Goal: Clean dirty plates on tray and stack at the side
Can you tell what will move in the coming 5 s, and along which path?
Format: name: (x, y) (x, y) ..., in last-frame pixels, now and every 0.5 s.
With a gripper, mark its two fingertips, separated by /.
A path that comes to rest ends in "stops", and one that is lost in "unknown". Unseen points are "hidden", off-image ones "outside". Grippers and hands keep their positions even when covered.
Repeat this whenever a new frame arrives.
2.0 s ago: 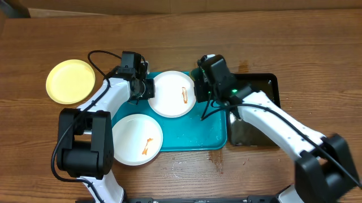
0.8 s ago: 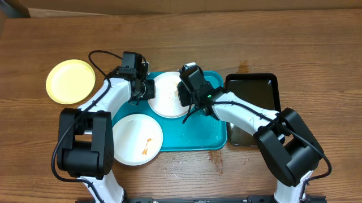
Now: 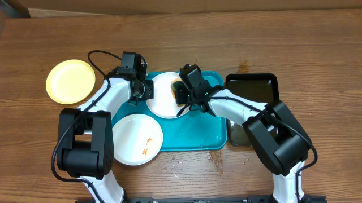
pinkish white plate: (170, 95) (171, 95) (171, 95) (171, 95) (171, 95) (172, 95) (173, 78) (186, 66) (189, 63) (183, 62) (180, 59)
yellow and green sponge: (178, 92) (178, 86) (174, 89) (174, 93) (180, 97) (187, 80) (231, 87) (257, 108) (259, 115) (258, 117) (258, 119)
robot's left gripper: (148, 93)/(148, 93) (148, 93)/(148, 93) (148, 93)/(148, 93) (148, 93)/(148, 93) (148, 93)/(148, 93) (148, 93)/(148, 93) (144, 78)/(144, 78) (172, 56)/(172, 56) (176, 50)/(176, 50) (174, 50)/(174, 50) (172, 47)/(172, 47)
robot's right gripper: (180, 94)/(180, 94) (177, 86)/(177, 86) (173, 89)/(173, 89) (167, 99)/(167, 99) (181, 99)/(181, 99) (190, 79)/(190, 79) (240, 86)/(240, 86) (260, 109)/(260, 109) (251, 112)/(269, 117) (250, 117)/(269, 122) (253, 118)/(265, 121)

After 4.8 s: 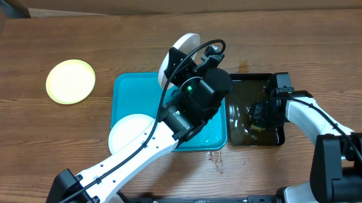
pinkish white plate: (179, 61) (181, 57) (157, 60) (128, 65) (73, 73) (58, 80) (68, 81) (71, 81) stops
white plate: (136, 139) (136, 139) (136, 139) (136, 139) (136, 139) (136, 139) (136, 139) (136, 139) (136, 139) (138, 138) (147, 131)
robot's left gripper: (171, 49)/(171, 49) (173, 46)/(173, 46) (147, 38)/(148, 38) (99, 61)/(99, 61) (29, 94)/(29, 94) (40, 97)/(41, 97) (47, 100)/(55, 77) (75, 116)/(94, 93) (99, 140)/(116, 128) (107, 146)/(118, 139) (124, 137)/(133, 130)

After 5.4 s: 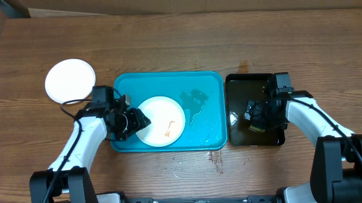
white plate: (159, 121) (159, 121) (159, 121) (162, 115) (161, 110) (159, 109) stops
robot's left gripper: (139, 129)/(149, 122) (124, 96)/(139, 95) (133, 108)/(143, 108) (137, 109)/(141, 109) (135, 111)/(136, 110) (132, 112)/(136, 111) (132, 113)/(136, 113) (132, 113)/(136, 112) (129, 112)/(140, 110) (135, 109)/(135, 109) (135, 109)/(135, 109)
robot's right gripper: (246, 117)/(271, 123) (246, 117)/(271, 123) (246, 117)/(271, 123) (246, 117)/(271, 123) (246, 109)/(270, 115) (244, 119)/(268, 126) (251, 128)/(259, 131) (250, 111)/(270, 116) (248, 113)/(271, 119) (260, 125)/(261, 125) (256, 122)/(257, 122)

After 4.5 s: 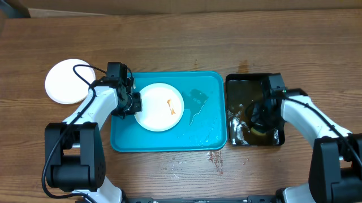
yellow and green sponge: (260, 123) (258, 124) (256, 123) (257, 125) (252, 115) (197, 93) hidden hidden hidden hidden (157, 95)
robot's right gripper: (260, 125)/(261, 125) (256, 122)/(257, 122) (255, 126)/(255, 126) (254, 123)/(254, 123) (250, 118)/(250, 118) (197, 93)/(197, 93) (176, 97)/(176, 97) (171, 104)/(178, 100) (176, 104)/(177, 103) (176, 108)/(176, 108) (160, 110)/(160, 110)

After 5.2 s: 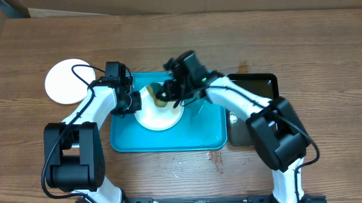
white plate: (159, 106) (159, 106) (160, 106) (160, 105) (152, 96) (170, 71) (154, 72) (142, 66) (113, 60) (82, 66) (71, 71)
yellow and green sponge: (157, 95) (159, 108) (171, 100) (202, 78) (251, 100) (258, 115) (258, 117) (261, 117) stops
robot's left gripper: (135, 108)/(135, 108) (135, 108)/(135, 108) (135, 108)/(135, 108) (136, 108)/(136, 108) (126, 93)/(127, 93) (152, 68)/(152, 68) (144, 65)/(144, 65) (130, 58)/(130, 58) (114, 55)/(114, 55) (65, 73)/(65, 73) (45, 89)/(45, 89)
robot's right gripper: (157, 98)/(157, 98) (159, 116)/(159, 116) (176, 99)/(176, 99) (205, 77)/(205, 77) (251, 102)/(251, 102) (258, 116)/(260, 117) (253, 121)/(267, 125) (248, 118)/(272, 125) (247, 117)/(272, 124) (245, 110)/(270, 117) (245, 110)/(270, 117)

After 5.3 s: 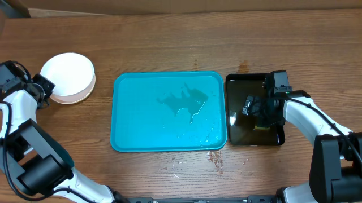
white plate: (67, 74) (71, 80) (71, 80) (72, 80) (74, 80) stops
robot's left gripper: (47, 89)/(47, 89) (64, 81)/(65, 80) (88, 78)/(88, 78) (93, 82)/(93, 82) (101, 81)/(101, 81) (118, 79)/(120, 77) (128, 67)/(146, 59) stops
robot's right gripper: (245, 110)/(270, 117) (245, 110)/(270, 117) (245, 110)/(270, 117) (245, 110)/(270, 117) (245, 110)/(270, 117) (245, 110)/(270, 117) (245, 110)/(270, 117) (245, 110)/(270, 117) (262, 86)/(290, 92) (299, 117)/(336, 116) (290, 111)/(331, 107)

